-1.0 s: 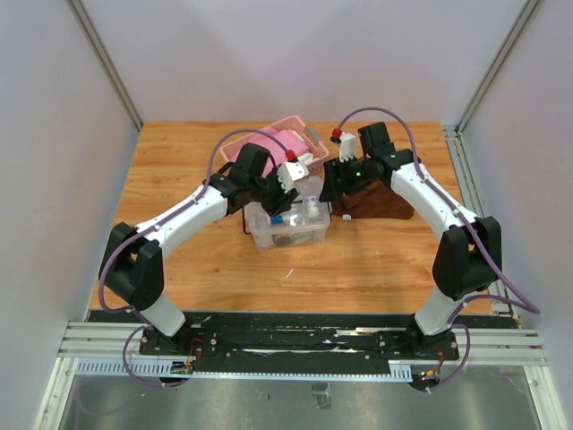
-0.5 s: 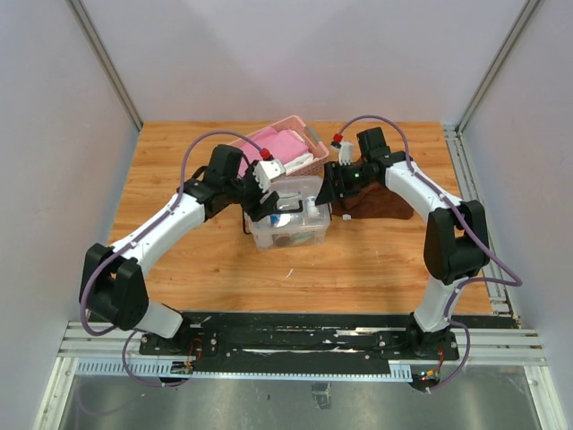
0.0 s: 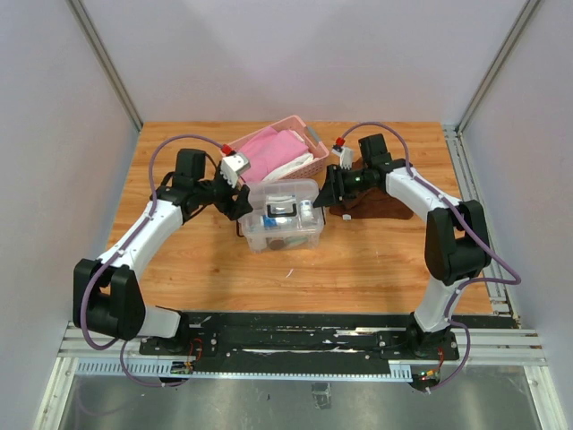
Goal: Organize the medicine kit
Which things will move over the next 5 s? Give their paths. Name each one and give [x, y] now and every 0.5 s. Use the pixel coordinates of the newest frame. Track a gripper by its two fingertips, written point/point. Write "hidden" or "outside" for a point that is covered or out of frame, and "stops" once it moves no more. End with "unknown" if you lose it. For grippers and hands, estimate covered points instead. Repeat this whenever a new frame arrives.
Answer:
left gripper: [238, 219]/[252, 210] [228, 214]/[241, 205] [242, 218]/[245, 215] [242, 222]/[245, 218] [240, 222]/[244, 219] [240, 220]/[243, 217] [240, 216]/[243, 213] [240, 211]/[243, 208] [239, 209]/[242, 206] [236, 209]/[239, 206] [229, 211]/[234, 203]

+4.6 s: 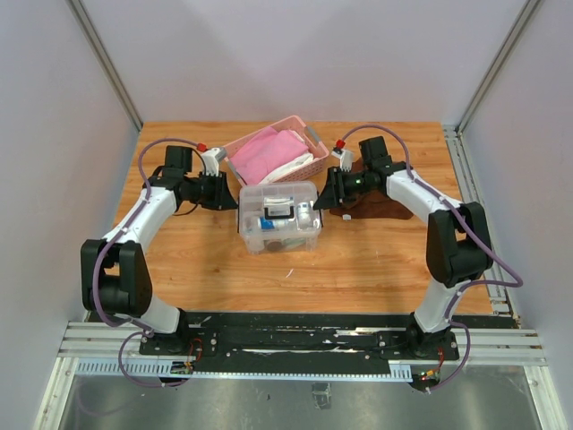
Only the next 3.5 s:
left gripper: [235, 210]/[238, 206] [228, 211]/[233, 202] [221, 213]/[228, 199] [210, 216]/[216, 193] [203, 221]/[205, 193] [200, 228]/[202, 197] [199, 214]/[179, 194] [199, 200]/[161, 191]
right gripper: [316, 210]/[312, 207] [318, 211]/[314, 208] [320, 212]/[316, 208] [342, 208]/[336, 198] [381, 224]/[370, 200] [405, 242]/[394, 212] [411, 245]/[400, 216] [410, 246]/[400, 217]

